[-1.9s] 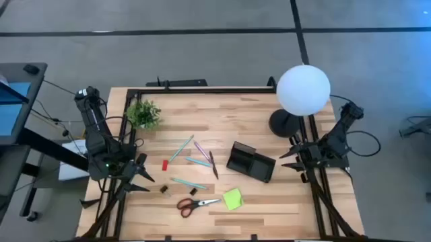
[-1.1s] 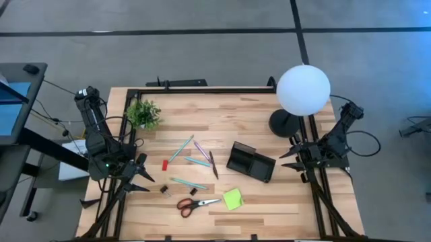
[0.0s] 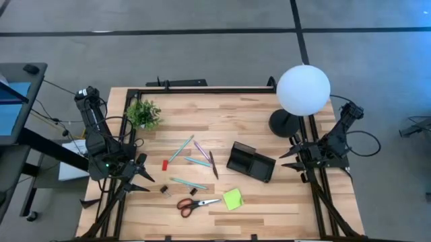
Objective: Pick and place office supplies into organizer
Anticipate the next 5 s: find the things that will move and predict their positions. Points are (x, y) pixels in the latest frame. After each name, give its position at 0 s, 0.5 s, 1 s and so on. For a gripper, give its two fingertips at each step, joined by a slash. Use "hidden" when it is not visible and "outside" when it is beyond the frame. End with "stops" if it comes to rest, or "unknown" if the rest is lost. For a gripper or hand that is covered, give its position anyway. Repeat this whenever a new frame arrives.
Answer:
robot's left gripper: (155, 183)/(150, 191) (155, 182)/(150, 191) (155, 182)/(151, 190) (158, 154)/(159, 162) (164, 147)/(166, 154) (170, 144)/(174, 150) (178, 146)/(183, 151) (178, 147)/(183, 152) (177, 146)/(183, 149) (180, 146)/(182, 148) (186, 150)/(186, 150)

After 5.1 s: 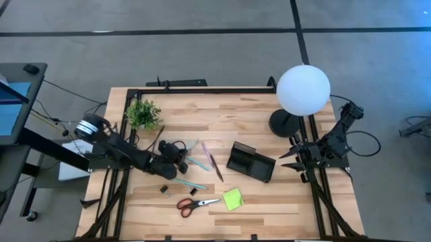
teal pen: (187, 150) hidden hidden hidden hidden hidden hidden hidden (238, 152) stops
robot's left gripper: (187, 149)/(187, 150) (193, 149)/(193, 150) (203, 138)/(203, 138) (222, 145)/(222, 145) (228, 148)/(227, 149) (230, 145)/(229, 148) (231, 140)/(229, 145) (237, 136)/(236, 142) (196, 122)/(199, 129) (173, 124)/(175, 132) (176, 127)/(177, 134)
robot's right gripper: (281, 165)/(279, 159) (281, 165)/(279, 159) (281, 165)/(279, 159) (280, 166)/(278, 159) (280, 166)/(278, 159) (280, 166)/(278, 159) (280, 166)/(278, 159) (280, 166)/(278, 159) (291, 154)/(289, 147) (322, 128)/(319, 121) (284, 166)/(281, 157)

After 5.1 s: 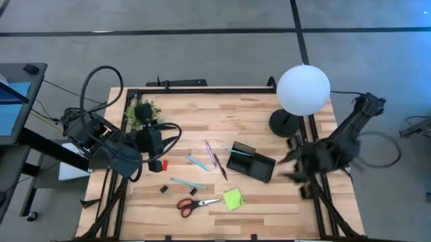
purple pen: (211, 153) (211, 153) (211, 153) (211, 153) (211, 153) (211, 153) (211, 153) (211, 153) (203, 156) (198, 158) (198, 158)
robot's left gripper: (176, 128)/(177, 136) (167, 146)/(169, 154) (164, 157)/(166, 165) (159, 151)/(161, 158) stops
robot's right gripper: (276, 175)/(274, 166) (226, 161)/(229, 154) (204, 180)/(205, 174) (203, 176)/(206, 171) (215, 178)/(218, 175) (218, 181)/(221, 177) (223, 177)/(226, 174) (221, 175)/(225, 172) (221, 172)/(223, 171) (220, 175)/(221, 175) (218, 179)/(218, 179)

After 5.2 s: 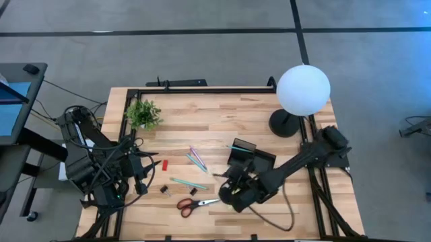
green sticky note pad: (232, 200) (232, 200) (232, 200) (232, 200) (232, 200) (232, 200) (228, 199) (222, 195) (216, 188) (213, 183) (212, 179)
robot's right gripper: (225, 174)/(225, 174) (225, 185)/(225, 184) (229, 196)/(230, 193) (225, 199)/(227, 193) (226, 192)/(230, 184) (232, 194)/(237, 187) (230, 189)/(234, 183) (223, 185)/(227, 179) (214, 173)/(218, 168) (216, 174)/(219, 170) (219, 173)/(219, 172)

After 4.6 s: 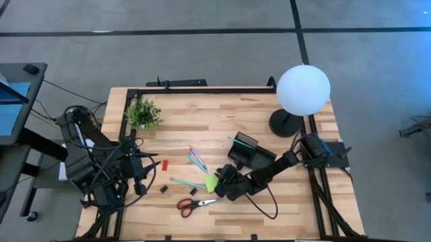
robot's right gripper: (217, 174)/(220, 171) (219, 173)/(220, 172) (211, 177)/(212, 176) (206, 167)/(207, 166) (232, 134)/(233, 134) (238, 123)/(240, 122) (242, 117)/(244, 117) stops

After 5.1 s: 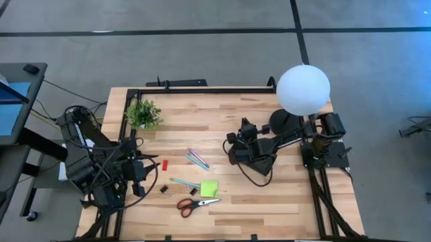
robot's left gripper: (159, 155)/(160, 162) (159, 156)/(160, 163) (159, 156)/(160, 162) (158, 156)/(160, 163) (158, 156)/(160, 163) (157, 159)/(159, 166) (158, 169)/(160, 175) (161, 173)/(163, 179) (164, 176)/(165, 182) stops
robot's right gripper: (242, 118)/(244, 118) (241, 124)/(242, 124) (237, 122)/(239, 122) (235, 122)/(239, 121) (234, 122)/(239, 121) (234, 126)/(239, 123) (234, 173)/(237, 168) (213, 190)/(216, 186) (196, 178)/(199, 171) (196, 164)/(201, 156) (195, 165)/(199, 158)

